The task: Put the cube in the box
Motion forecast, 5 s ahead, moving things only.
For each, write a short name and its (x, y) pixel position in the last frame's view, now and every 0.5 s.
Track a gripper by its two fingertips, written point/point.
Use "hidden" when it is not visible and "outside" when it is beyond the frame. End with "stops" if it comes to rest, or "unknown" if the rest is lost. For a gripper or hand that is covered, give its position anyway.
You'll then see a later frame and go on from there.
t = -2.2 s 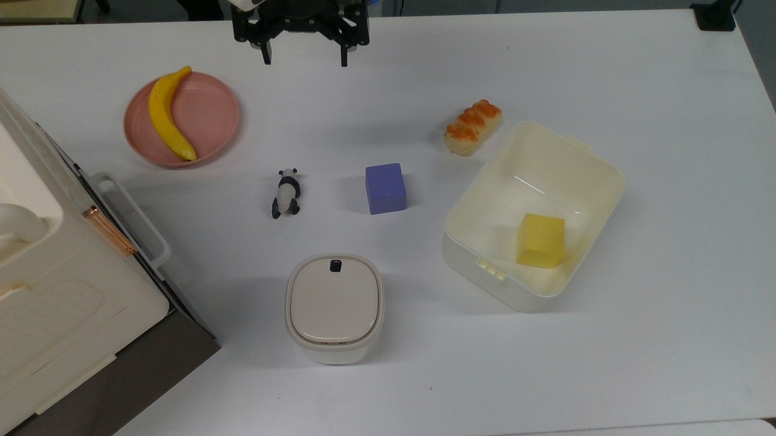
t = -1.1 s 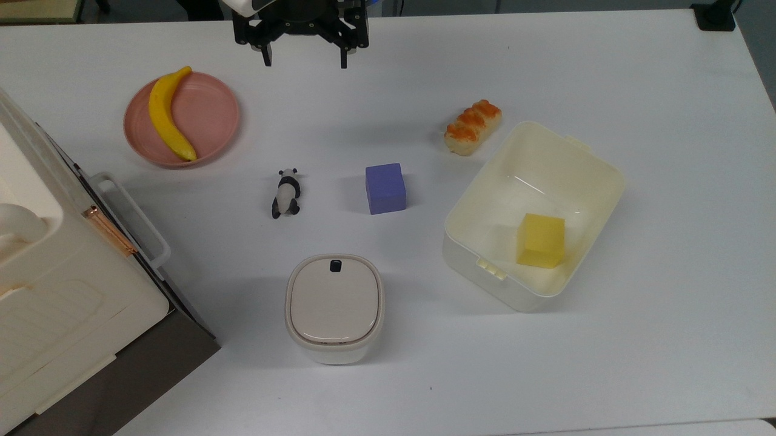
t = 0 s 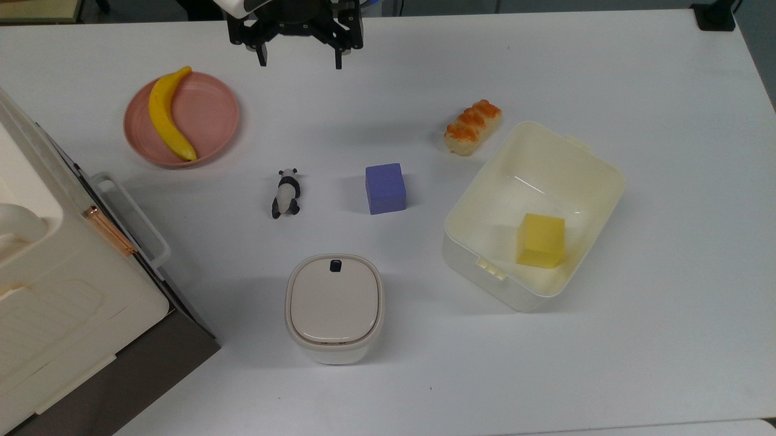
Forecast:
gripper: (268, 62)/(336, 65) (271, 64)/(339, 65) (274, 64)/(342, 66) (275, 65)/(342, 66) (276, 65)/(343, 66) (277, 67)/(344, 67) (287, 77)/(353, 75) (291, 84)/(357, 81) (300, 90)/(365, 86) (305, 94)/(370, 86) (312, 94)/(377, 85)

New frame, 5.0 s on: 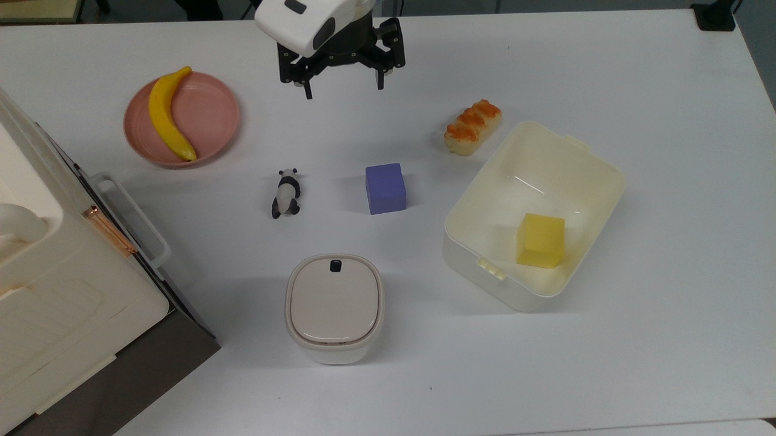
purple cube: (386, 189) (386, 189) (386, 189) (386, 189) (386, 189) (387, 192) (402, 179) (469, 168) (512, 197) (517, 237) (485, 248)
gripper: (313, 94)/(377, 85) (311, 94)/(375, 85) (314, 99)/(377, 90) (359, 153)/(413, 140) (360, 180)/(409, 167) (371, 185)/(398, 177) (377, 174)/(408, 165) (434, 161)/(468, 149) (521, 179)/(554, 169) (516, 185)/(574, 169) (413, 123)/(477, 119)

